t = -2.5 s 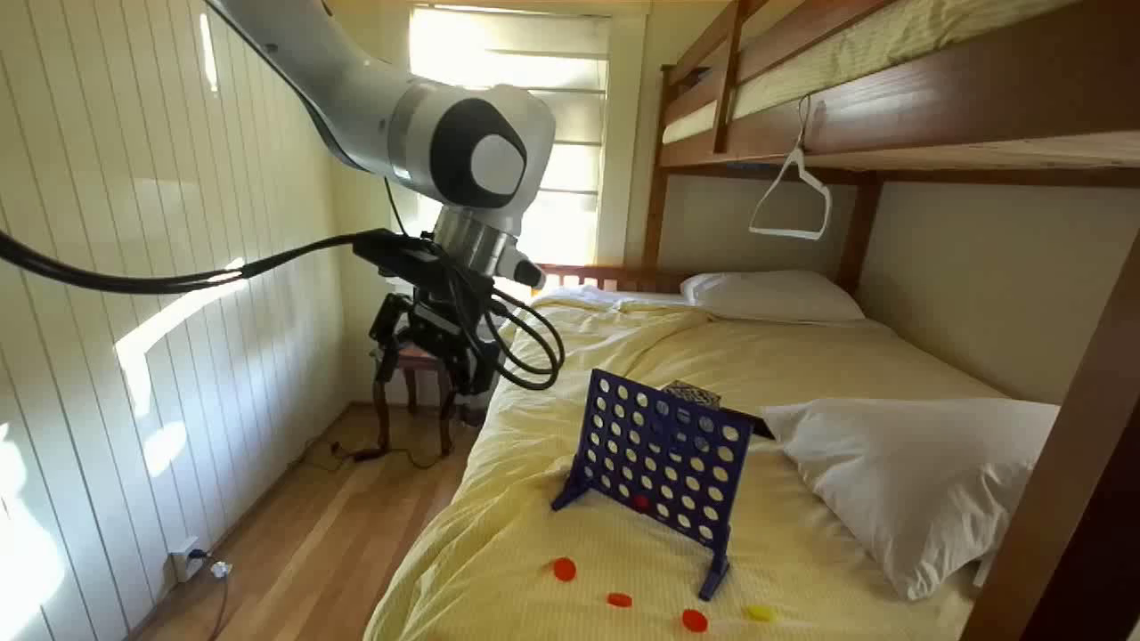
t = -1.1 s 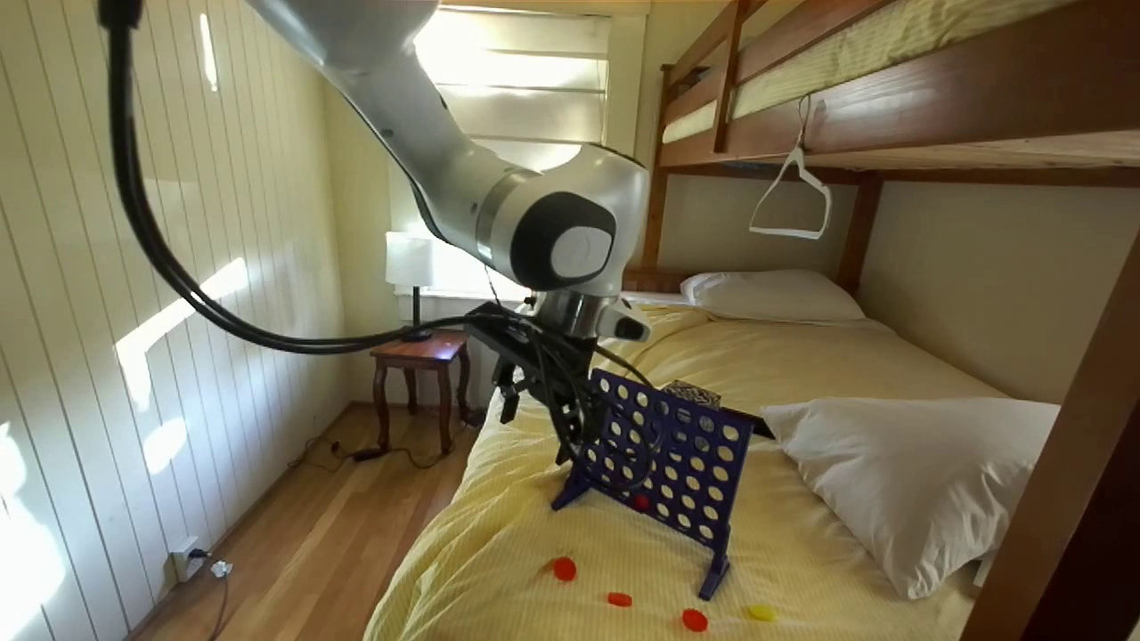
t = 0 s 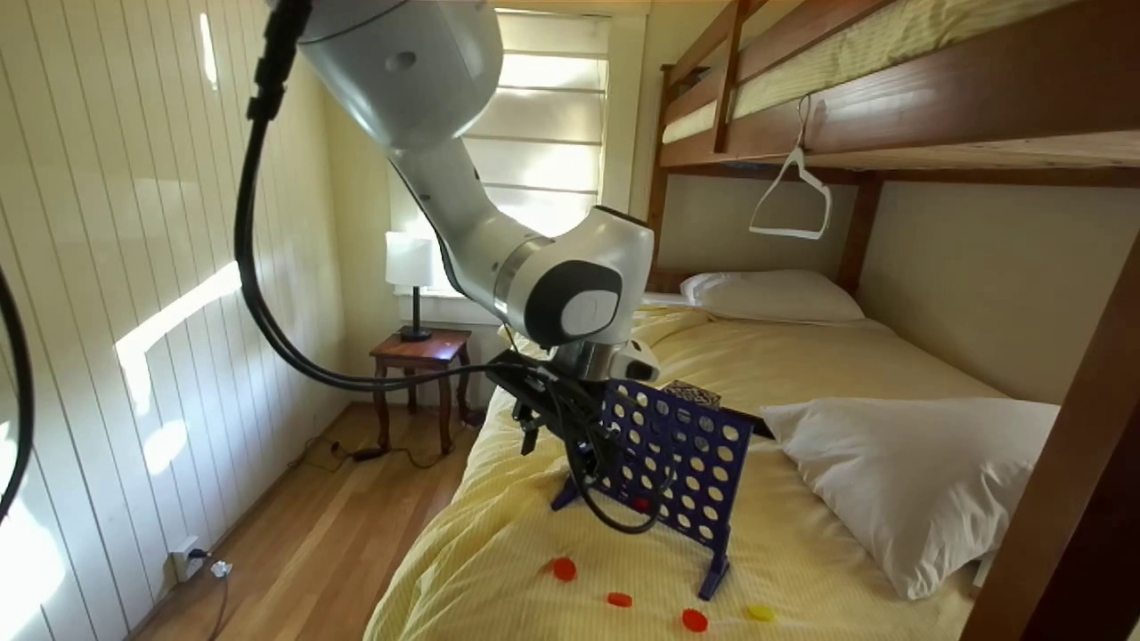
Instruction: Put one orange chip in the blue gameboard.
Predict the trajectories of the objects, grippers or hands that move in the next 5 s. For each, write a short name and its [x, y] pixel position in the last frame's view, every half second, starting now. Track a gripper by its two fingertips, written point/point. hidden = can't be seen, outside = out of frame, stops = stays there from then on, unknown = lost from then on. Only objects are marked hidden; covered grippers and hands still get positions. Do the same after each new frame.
gripper: [579, 491]/[531, 456] [578, 492]/[528, 462] [578, 492]/[528, 463] [579, 516]/[529, 484] [594, 537]/[541, 506] [597, 552]/[544, 522] [603, 568]/[552, 539] [608, 570]/[556, 540] [604, 575]/[559, 550] stops

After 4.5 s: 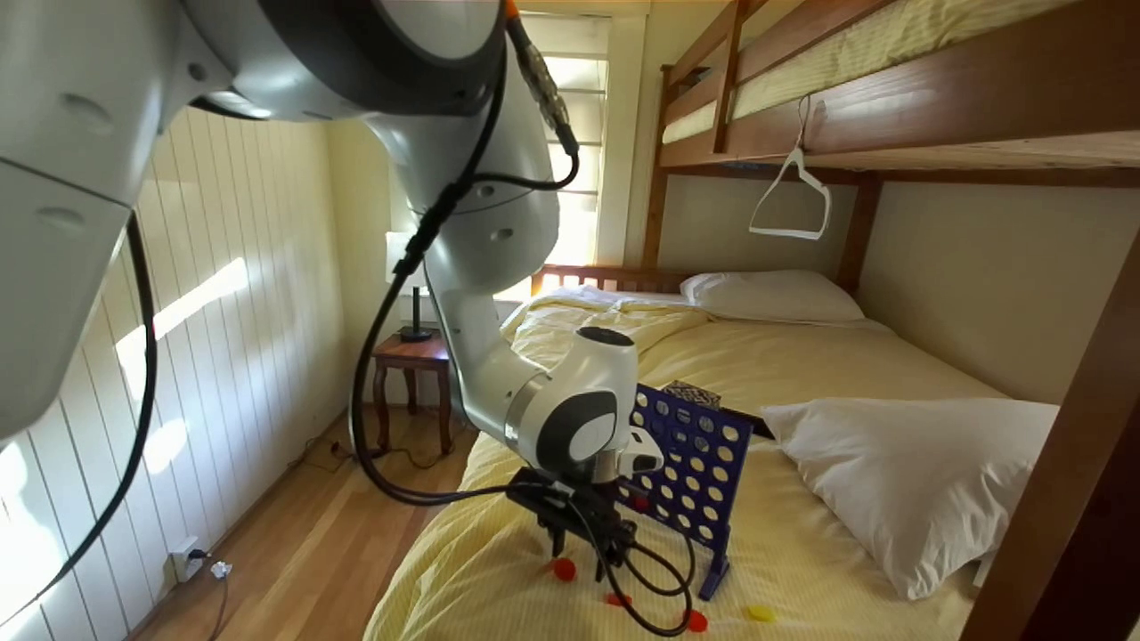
orange chip: [565, 570] [565, 570] [566, 570] [567, 570] [568, 570] [568, 570] [568, 570] [570, 570] [590, 551] [606, 518] hidden
gripper: [600, 575]/[560, 554] [599, 575]/[560, 554] [594, 575]/[558, 555] [581, 574]/[562, 563] [584, 574]/[562, 562] [586, 573]/[561, 560] [587, 574]/[560, 559] [584, 572]/[564, 561] [604, 553]/[584, 543] [624, 519]/[602, 510] [651, 455]/[630, 447]

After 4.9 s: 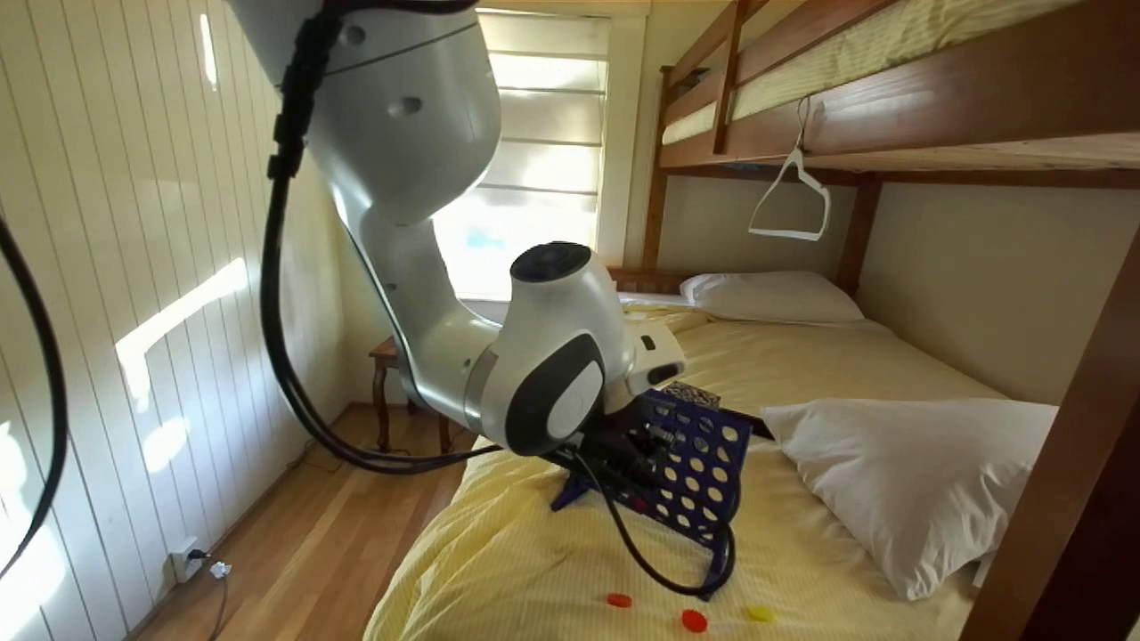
orange chip: hidden [638, 404] [638, 363] [636, 362] [632, 367] [645, 370] [652, 369] [650, 372] [648, 374] stops
gripper: [648, 464]/[626, 456] [651, 400]/[630, 395] [650, 360]/[628, 356] [649, 356]/[628, 352] [645, 362]/[624, 357] [657, 367]/[636, 361] [662, 365]/[642, 359] [659, 368]/[639, 362] stops

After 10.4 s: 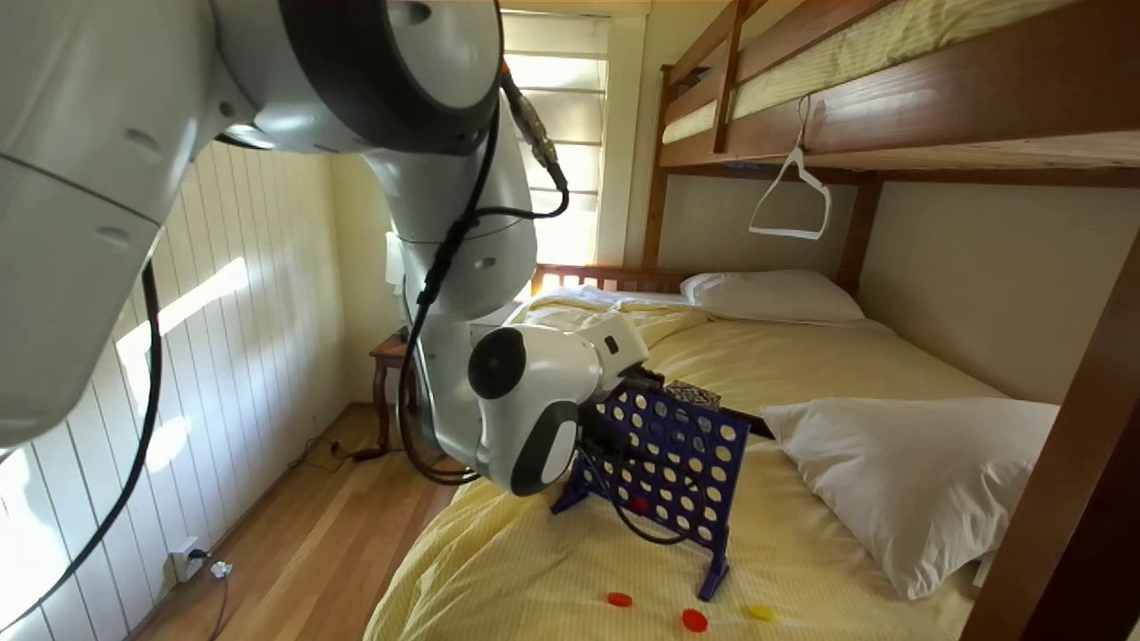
gripper: [651, 379]/[633, 374] [651, 379]/[633, 374] [655, 378]/[637, 372] [655, 381]/[637, 374] [652, 384]/[635, 377] [656, 392]/[620, 377] [656, 393]/[608, 373] [662, 388]/[614, 366] [663, 382]/[615, 361] [664, 378]/[614, 355] [676, 378]/[623, 354]

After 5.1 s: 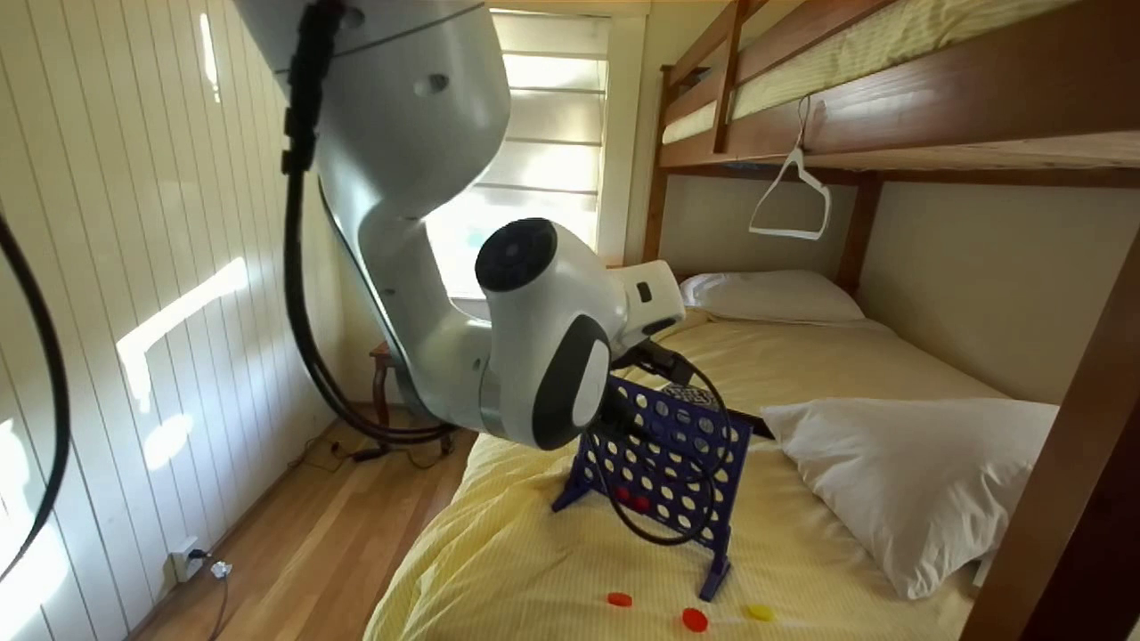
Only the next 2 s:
gripper: [673, 375]/[619, 351] [658, 388]/[604, 362] [658, 402]/[604, 375] [678, 394]/[617, 367] [683, 392]/[620, 367]

